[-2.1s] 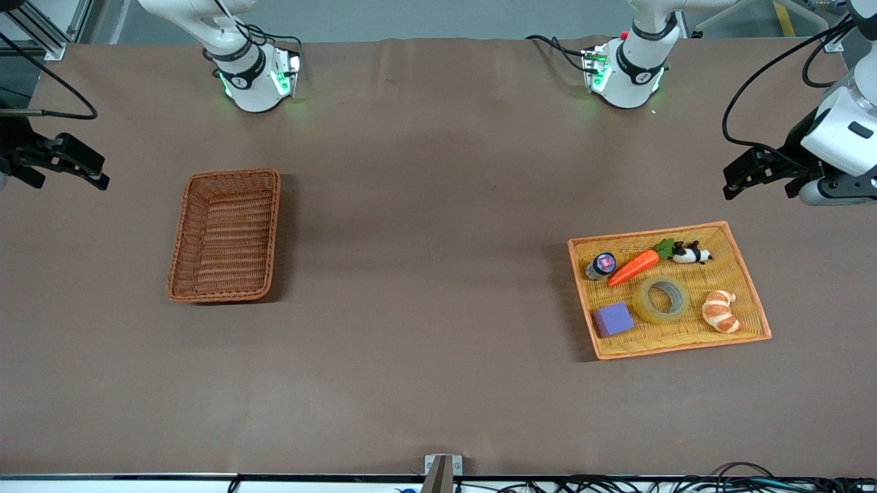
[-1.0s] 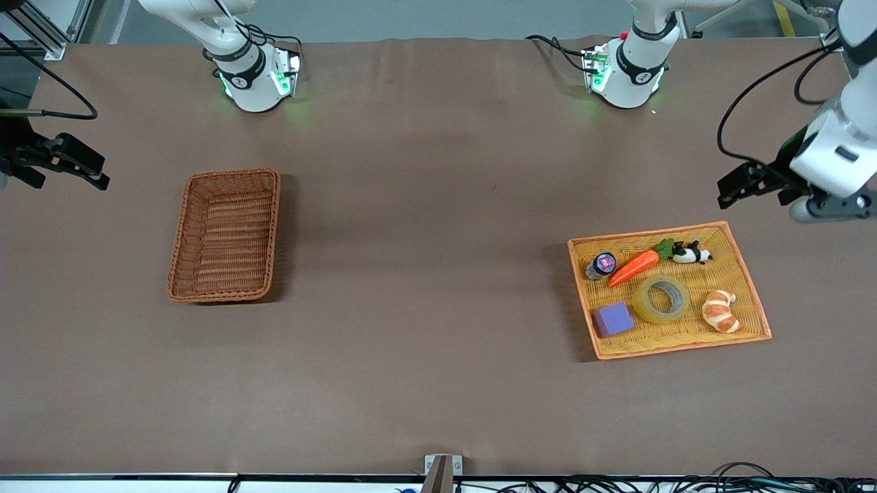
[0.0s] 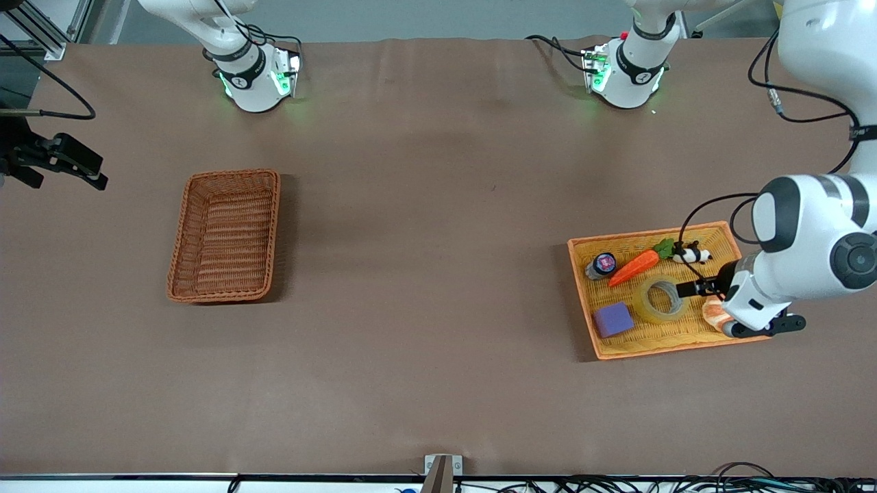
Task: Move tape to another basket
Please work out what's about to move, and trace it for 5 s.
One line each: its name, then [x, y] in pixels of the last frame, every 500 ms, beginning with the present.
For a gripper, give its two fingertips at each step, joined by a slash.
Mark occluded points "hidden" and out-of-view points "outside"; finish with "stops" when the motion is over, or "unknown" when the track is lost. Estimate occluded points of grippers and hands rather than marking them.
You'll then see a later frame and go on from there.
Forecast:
yellow tape roll: [660, 299] [660, 299] [660, 299] [660, 299] [643, 297] [600, 289] [523, 274] [443, 257] [396, 248] [388, 248] [388, 255]
robot's left gripper: [681, 292]/[721, 286] [683, 302]/[717, 297] [667, 298]/[698, 294] [671, 297]/[681, 295] [688, 295]/[697, 294] [642, 293]/[652, 293] [542, 277]/[551, 278] [456, 255]/[465, 257] [404, 248]/[412, 250] [399, 246]/[408, 248] [398, 240]/[433, 247]
robot's right gripper: [43, 183]/[102, 185] [36, 183]/[95, 185] [33, 185]/[91, 189] [36, 185]/[94, 188] [36, 185]/[94, 188] [36, 185]/[94, 188] [36, 185]/[94, 188] [35, 185]/[93, 188] [33, 185]/[91, 189] [61, 199]/[115, 202] [105, 217]/[157, 216]

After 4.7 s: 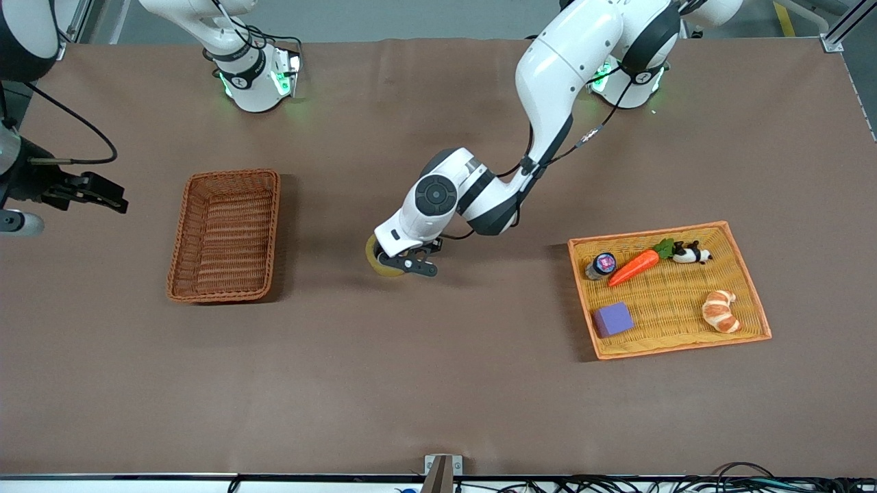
yellow tape roll: [388, 255] [388, 255] [388, 255] [388, 255] [388, 255] [389, 254] [375, 257] [315, 262] [223, 240] [223, 233] [224, 228]
robot's left gripper: [395, 244]/[412, 248] [426, 253]/[469, 257] [562, 278]/[609, 272] [700, 291]/[751, 287] [742, 252]/[797, 248] [709, 224]/[762, 222] [701, 223]/[753, 220] [713, 211]/[766, 206] stops
robot's right gripper: [70, 205]/[123, 207] [143, 228]/[194, 223] [283, 251]/[327, 246] [350, 255]/[387, 249] [355, 257]/[390, 250] [364, 258]/[386, 254] [364, 266]/[373, 265] [287, 268]/[297, 268] [178, 248]/[189, 245] [170, 245]/[180, 242] [200, 240]/[208, 237]

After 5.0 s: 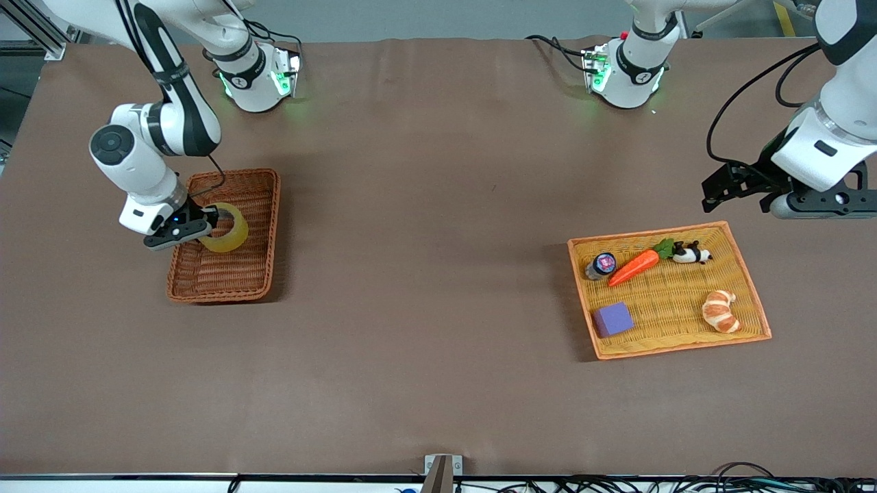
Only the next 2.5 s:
robot's right gripper: [199, 239]/[207, 236] [208, 248]/[224, 242] [180, 261]/[220, 252] [80, 235]/[134, 230] [15, 176]/[76, 176] [19, 173]/[79, 174]

